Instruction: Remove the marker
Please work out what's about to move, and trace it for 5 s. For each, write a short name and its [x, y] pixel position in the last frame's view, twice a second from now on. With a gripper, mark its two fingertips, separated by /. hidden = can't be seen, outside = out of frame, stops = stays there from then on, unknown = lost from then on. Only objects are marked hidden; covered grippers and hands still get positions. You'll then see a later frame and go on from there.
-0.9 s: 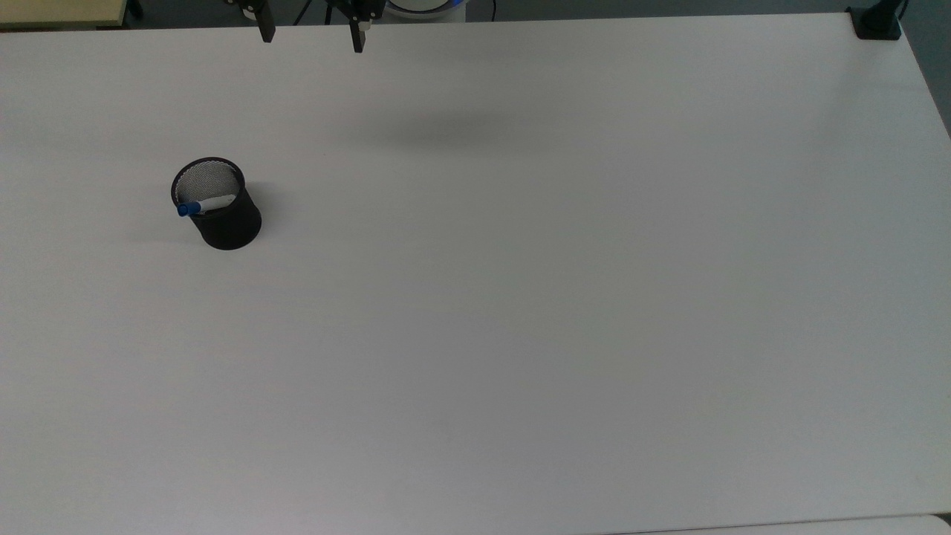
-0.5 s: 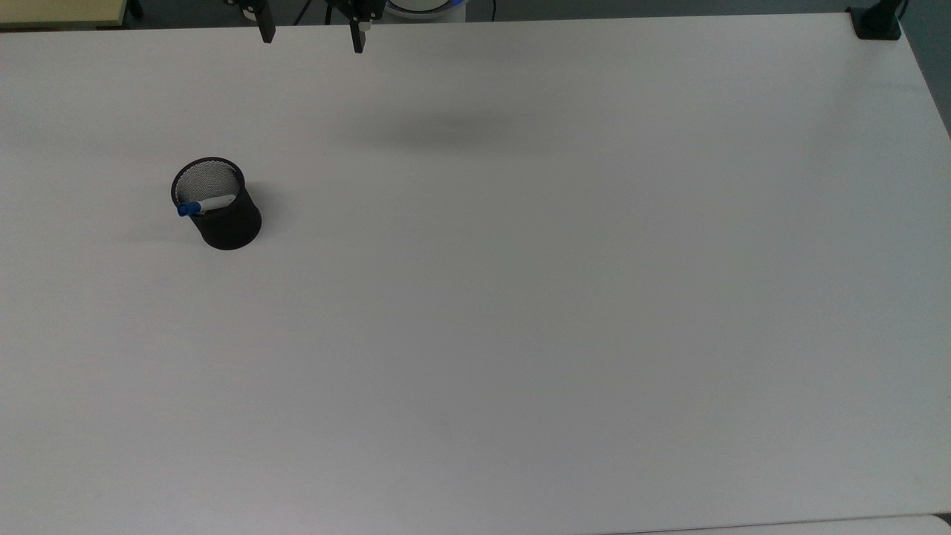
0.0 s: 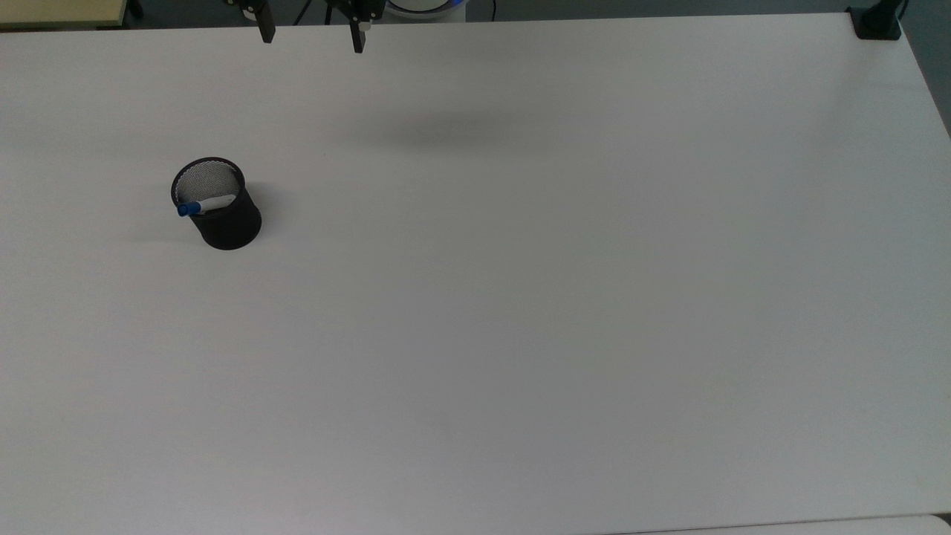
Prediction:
white marker with blue cap: [210, 204] [210, 204] [210, 204] [210, 204] [208, 203] [198, 199] [184, 184] [184, 107] [265, 121] [356, 202] [382, 245]
gripper: [275, 41]/[357, 49] [246, 41]/[330, 42] [136, 53]/[221, 60] [117, 143]/[195, 159] [135, 196]/[189, 209] [165, 215]/[186, 219] [160, 209]/[173, 212] [125, 101]/[140, 103] [258, 149]/[272, 149] [347, 248]/[359, 247] [366, 291]/[379, 292]

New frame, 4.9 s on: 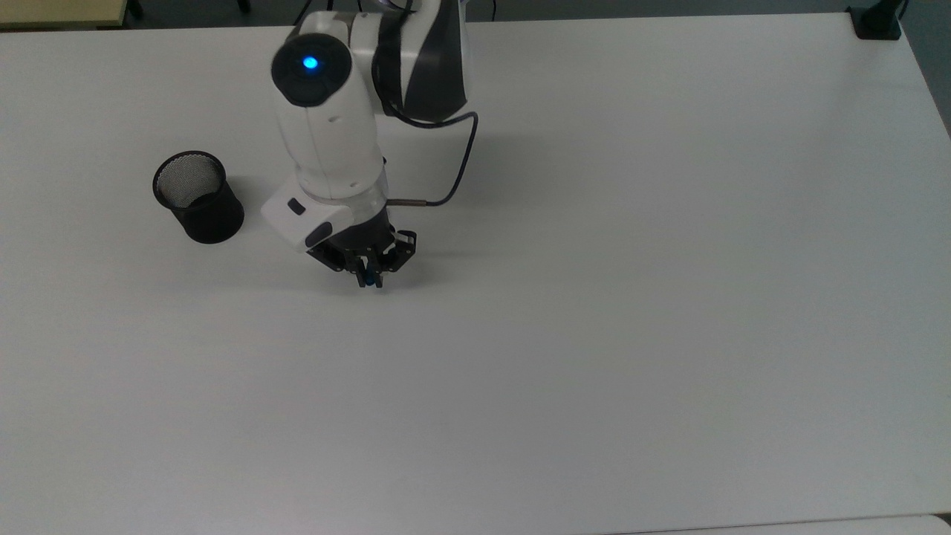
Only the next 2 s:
white marker with blue cap: [377, 242] [398, 254] [404, 254] [392, 254] [383, 254]
gripper: [364, 287]/[377, 287] [344, 291]/[401, 292] [297, 186]/[374, 193] [264, 37]/[347, 51] outside/[345, 6]

